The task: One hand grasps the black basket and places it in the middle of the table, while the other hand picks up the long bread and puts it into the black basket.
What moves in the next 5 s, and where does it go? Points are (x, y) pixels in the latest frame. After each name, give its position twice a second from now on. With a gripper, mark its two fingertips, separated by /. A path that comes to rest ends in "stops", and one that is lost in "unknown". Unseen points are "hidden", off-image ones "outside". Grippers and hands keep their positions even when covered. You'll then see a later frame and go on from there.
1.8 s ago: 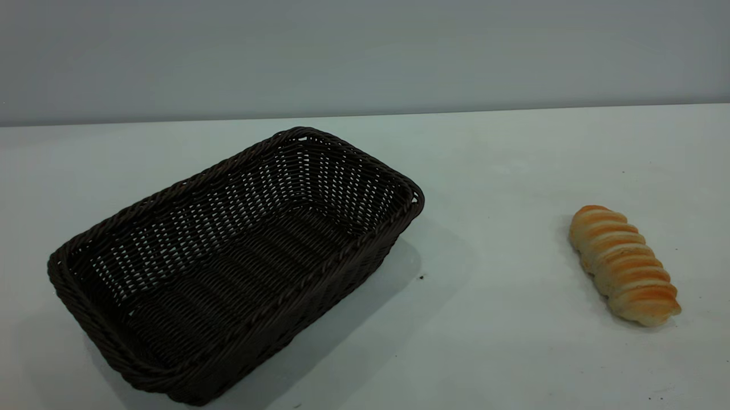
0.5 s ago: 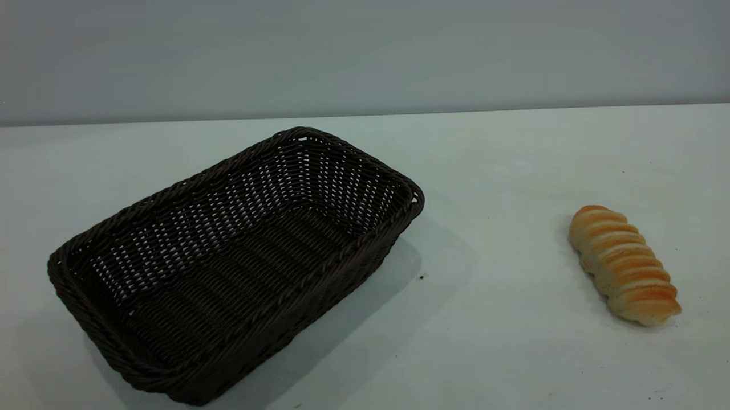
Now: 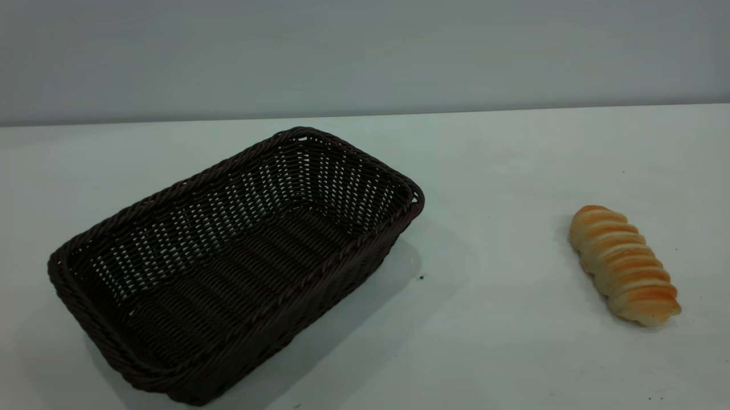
robot's left gripper: outside outside outside/(47, 238) (80, 275)/(132, 241) (105, 274)/(155, 240) (97, 208)/(147, 169) (59, 228)/(118, 198) (32, 141)/(86, 108) outside outside/(25, 294) outside/(37, 290)

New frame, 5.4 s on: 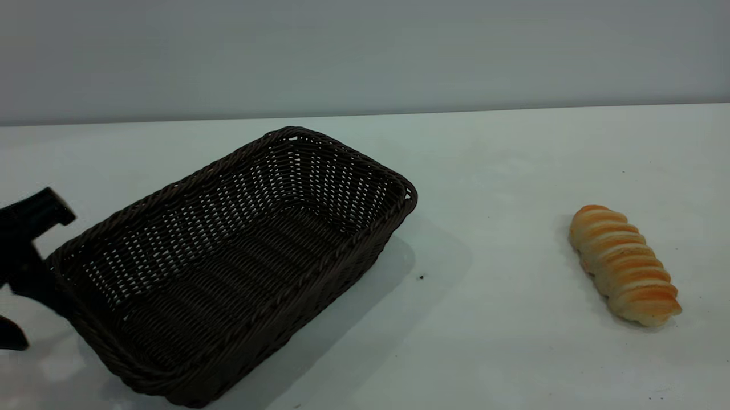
black wicker basket: (229, 266) (229, 266) (221, 273) (221, 271) (235, 270) (292, 271) (294, 280) (290, 285) stops
robot's left gripper: (20, 339)/(66, 305) (30, 347)/(82, 305) (49, 366)/(98, 327) (73, 351)/(86, 340) (70, 262)/(85, 257) (139, 269)/(153, 266) (142, 291)/(157, 289) (87, 309)/(149, 302) (38, 176)/(110, 163) outside outside
robot's right gripper: outside outside outside outside outside outside outside outside outside outside (619, 157)/(662, 157)

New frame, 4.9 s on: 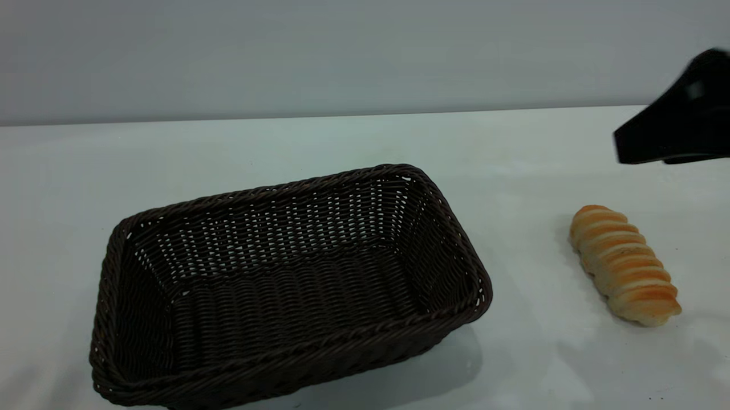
long ridged bread: (624, 265) (624, 265) (624, 265) (628, 264) (632, 263) (630, 184) (631, 174) (632, 219) (635, 255) (584, 244) (482, 217)
robot's right gripper: (627, 149)/(665, 151) (616, 202)/(663, 196) (607, 256)/(650, 247) (618, 276)/(655, 265) (642, 271)/(645, 270) (644, 189)/(647, 188) (635, 157)/(639, 156) (638, 229)/(642, 228) (641, 260)/(644, 259) (633, 237)/(636, 236) (488, 135)/(492, 133)

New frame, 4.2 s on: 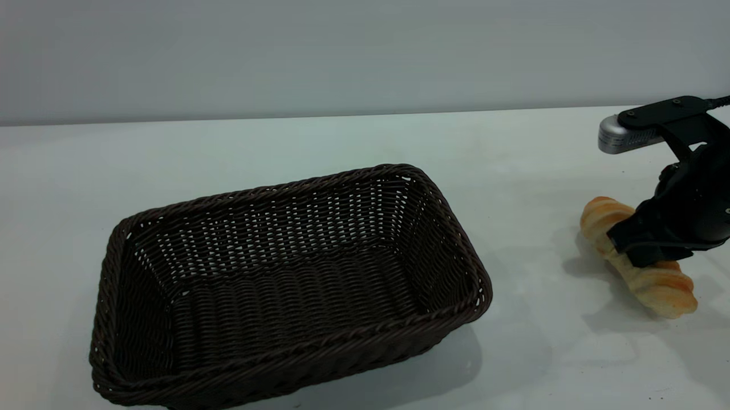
long ridged bread: (638, 257) (535, 231) (433, 205) (360, 205) (338, 264) (332, 293) stops
robot's right gripper: (643, 260)/(646, 259) (586, 147)/(589, 146) (419, 164)/(423, 162) (362, 215)/(365, 213) (321, 210)/(348, 195) (312, 106)/(352, 83) outside outside outside outside outside

